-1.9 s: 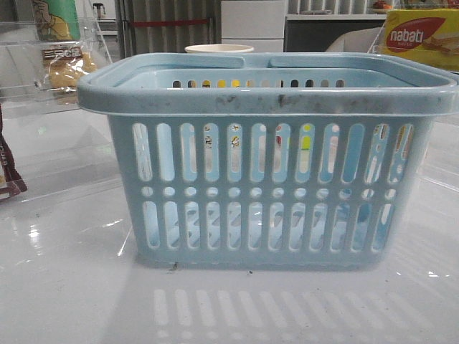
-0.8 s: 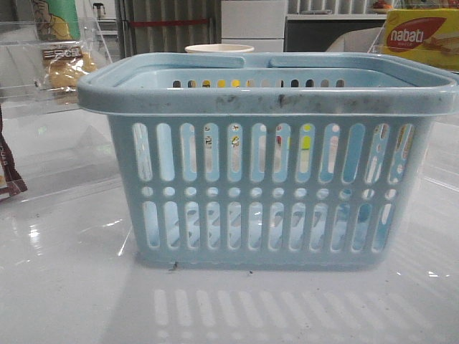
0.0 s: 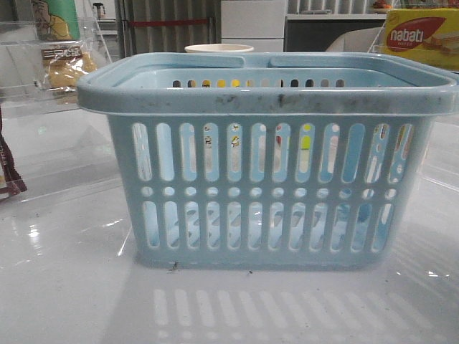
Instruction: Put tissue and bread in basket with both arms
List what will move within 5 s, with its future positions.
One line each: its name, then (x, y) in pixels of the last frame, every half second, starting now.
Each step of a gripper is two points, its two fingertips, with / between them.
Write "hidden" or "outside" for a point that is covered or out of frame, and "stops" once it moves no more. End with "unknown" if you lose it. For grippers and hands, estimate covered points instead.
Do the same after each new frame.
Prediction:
black tissue pack: hidden hidden hidden hidden hidden hidden hidden (275, 64) (308, 135) (348, 222) (349, 224)

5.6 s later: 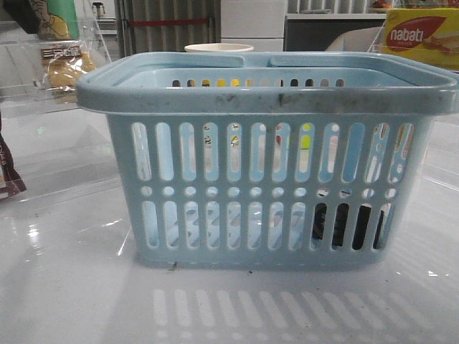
bread in clear wrapper: (67, 71) (68, 71) (70, 70) (70, 63) (65, 42) hidden (215, 52) (209, 120) (204, 189) stops
left gripper: (34, 32)/(39, 21) (48, 47)/(52, 23) (62, 62)/(65, 25) (69, 65)/(73, 28) (56, 39)/(62, 30) outside (201, 11)/(213, 6) outside outside outside outside

